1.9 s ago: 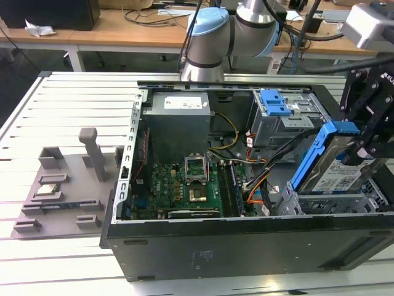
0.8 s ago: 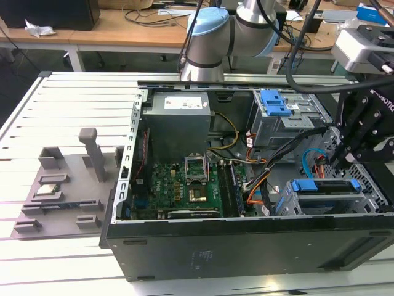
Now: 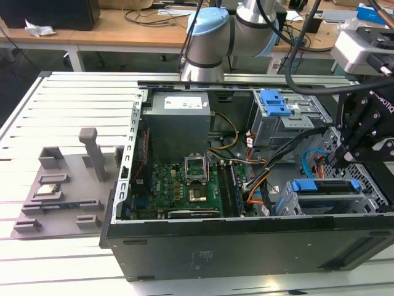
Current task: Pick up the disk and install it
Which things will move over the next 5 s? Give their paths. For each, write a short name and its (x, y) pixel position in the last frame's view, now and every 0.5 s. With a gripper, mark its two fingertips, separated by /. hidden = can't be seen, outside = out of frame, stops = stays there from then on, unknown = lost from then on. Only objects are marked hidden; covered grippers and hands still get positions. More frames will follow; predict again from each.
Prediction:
black robot gripper: (337, 166)/(331, 160) (338, 166)/(331, 160) (342, 165)/(336, 159) (347, 163)/(340, 157) (346, 160)/(340, 154) (345, 158)/(338, 152) (343, 156)/(336, 150) (341, 154)/(335, 148) (340, 152)/(333, 146) stops

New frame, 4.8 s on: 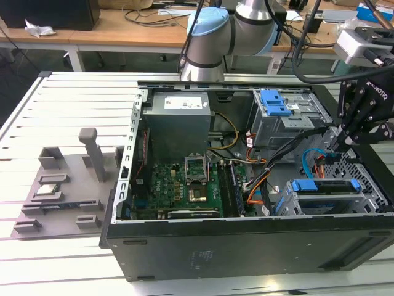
black robot gripper: (339, 151)/(332, 146) (340, 154)/(333, 144) (340, 156)/(333, 142) (338, 159)/(331, 145) (337, 160)/(330, 147) (335, 160)/(329, 149) (333, 160)/(329, 153) (332, 159)/(328, 154) (335, 161)/(329, 150) (334, 163)/(328, 152) (333, 162)/(328, 155)

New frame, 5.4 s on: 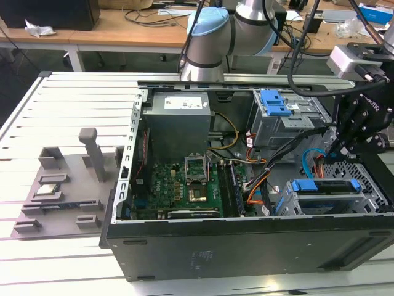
black power connector with red and orange wires: (327, 160) (327, 160) (328, 161) (329, 163) (332, 167) (334, 170) (336, 173) (336, 175) stops
black robot gripper: (331, 161)/(328, 157) (331, 161)/(328, 157) (333, 163)/(329, 159) (335, 166)/(331, 162) (337, 170)/(333, 167) (338, 174)/(335, 170) (340, 176)/(336, 173) (341, 179)/(337, 176) stops

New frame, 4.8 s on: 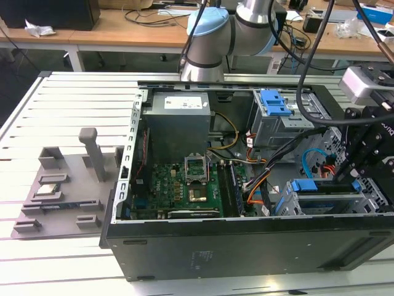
black robot gripper: (341, 182)/(337, 178) (341, 182)/(337, 179) (340, 183)/(337, 179) (340, 183)/(336, 180) (340, 184)/(336, 180) (340, 185)/(336, 180) (342, 182)/(338, 176) (348, 171)/(343, 165) (353, 161)/(348, 155) (356, 152)/(352, 147) (357, 152)/(352, 144)

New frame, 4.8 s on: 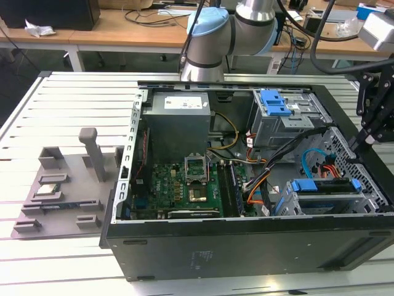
black robot gripper: (356, 150)/(352, 145) (358, 153)/(352, 143) (356, 156)/(349, 143) (352, 160)/(344, 144) (335, 163)/(328, 149) (332, 165)/(324, 152) (329, 165)/(324, 157) (328, 165)/(324, 161) (328, 169)/(324, 165) (328, 173)/(324, 169) (328, 177)/(324, 173)

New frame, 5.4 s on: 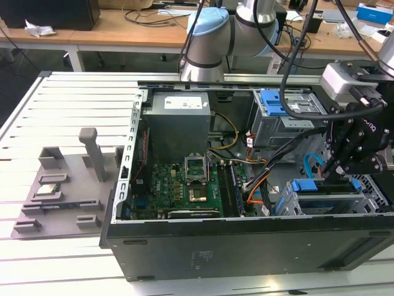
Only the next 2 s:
black robot gripper: (328, 181)/(324, 176) (328, 182)/(324, 178) (328, 183)/(324, 179) (329, 181)/(325, 175) (333, 175)/(328, 166)

